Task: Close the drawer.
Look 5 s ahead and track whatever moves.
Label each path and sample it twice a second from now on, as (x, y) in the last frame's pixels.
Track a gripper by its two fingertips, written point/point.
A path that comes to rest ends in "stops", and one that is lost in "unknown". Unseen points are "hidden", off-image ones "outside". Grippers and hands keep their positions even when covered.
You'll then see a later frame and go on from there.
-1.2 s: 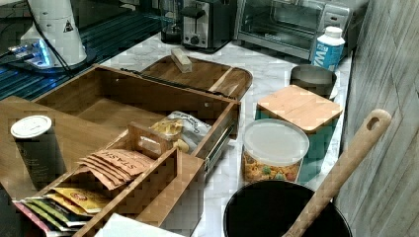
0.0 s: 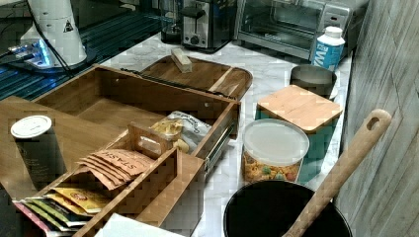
wooden drawer with black handle: (140, 120) (140, 120) (140, 120) (140, 120) (140, 120) (129, 130) (110, 146) (79, 170) (73, 175) stops
white and yellow snack bag: (179, 133) (179, 133) (179, 133) (179, 133) (179, 133) (170, 143) (164, 149) hidden hidden hidden hidden
black robot gripper: outside outside (195, 67)/(199, 68) (189, 77)/(193, 78) (183, 87)/(187, 88) (172, 96)/(176, 97) (156, 108)/(160, 110) (130, 127)/(134, 128) (125, 131)/(129, 132) stops

